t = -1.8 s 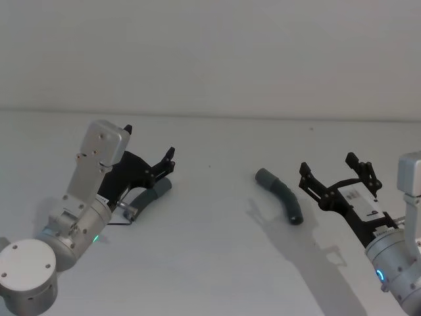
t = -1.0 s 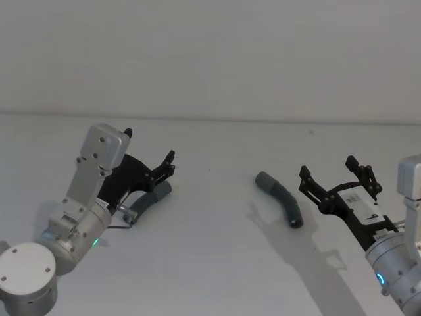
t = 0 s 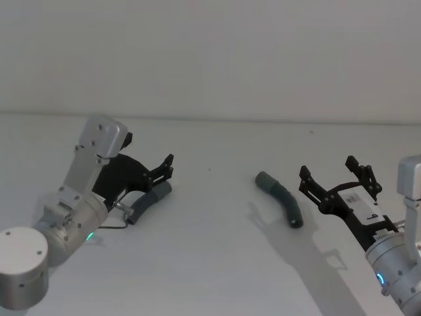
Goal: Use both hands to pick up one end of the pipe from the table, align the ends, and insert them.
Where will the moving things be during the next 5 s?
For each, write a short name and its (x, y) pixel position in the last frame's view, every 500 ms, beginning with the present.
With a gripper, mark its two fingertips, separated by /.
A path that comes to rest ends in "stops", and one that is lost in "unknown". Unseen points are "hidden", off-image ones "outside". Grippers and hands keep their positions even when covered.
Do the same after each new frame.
robot's left gripper: (130, 133)/(169, 155) (127, 144)/(163, 166) (128, 151)/(160, 174) (131, 155)/(161, 179) (134, 159)/(162, 183) (136, 164)/(163, 188) (139, 169)/(166, 192) (141, 172)/(168, 194) (141, 174)/(168, 196) (142, 175)/(169, 197) (147, 178)/(166, 194)

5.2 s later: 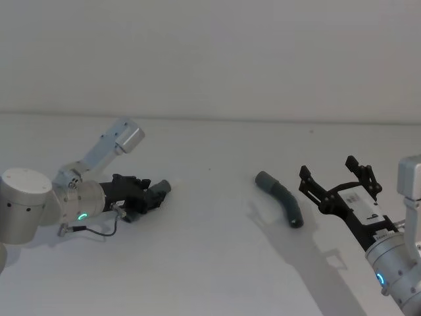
robot's right gripper: (306, 172)/(349, 161) (306, 172)/(350, 161) (298, 171)/(340, 157) (285, 180)/(322, 164) (280, 182)/(314, 166) (277, 186)/(309, 170) (270, 196)/(301, 178) (267, 201)/(297, 182) (265, 204)/(295, 186) (266, 205)/(296, 187) (271, 202)/(290, 191)

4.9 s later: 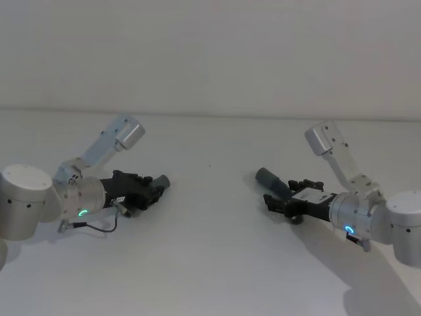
gray pipe with white connector: (150, 196) (150, 196) (150, 196) (150, 196) (147, 177) (145, 164) (152, 163) (158, 162) (159, 163) (162, 166) (166, 169)
gray corrugated pipe: (282, 194) (280, 195) (279, 195) (278, 196) (280, 171) (277, 155) (262, 166) (251, 178) (253, 188) (254, 193) (253, 191)
robot's left gripper: (151, 182)/(161, 190) (151, 182)/(161, 190) (151, 182)/(161, 190) (151, 182)/(160, 190) (149, 161)/(159, 170) (149, 149)/(158, 159) (158, 146)/(165, 159) (167, 147)/(172, 161) (167, 148)/(171, 163) (171, 151)/(174, 166) (176, 155)/(179, 171)
robot's right gripper: (269, 203)/(291, 190) (277, 199)/(285, 194) (277, 199)/(285, 194) (277, 196)/(285, 192) (280, 172)/(288, 167) (275, 156)/(283, 150) (260, 165)/(267, 156) (249, 183)/(254, 173) (254, 195)/(258, 184) stops

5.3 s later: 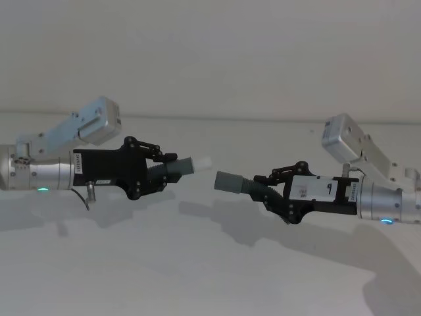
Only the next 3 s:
gray pipe with white connector: (168, 171) (169, 172) (169, 172) (170, 171) (171, 172) (172, 178) (174, 185)
gray corrugated pipe: (253, 190) (253, 186) (254, 181) (252, 177) (250, 176) (250, 179) (249, 184)
robot's left gripper: (177, 157)/(180, 172) (178, 159)/(180, 175) (177, 161)/(180, 176) (178, 160)/(181, 175) (180, 161)/(182, 176) (182, 164)/(184, 180) (185, 171)/(186, 188)
robot's right gripper: (254, 194)/(257, 182) (255, 190)/(259, 179) (255, 187)/(259, 176) (253, 185)/(256, 174) (251, 183)/(254, 172) stops

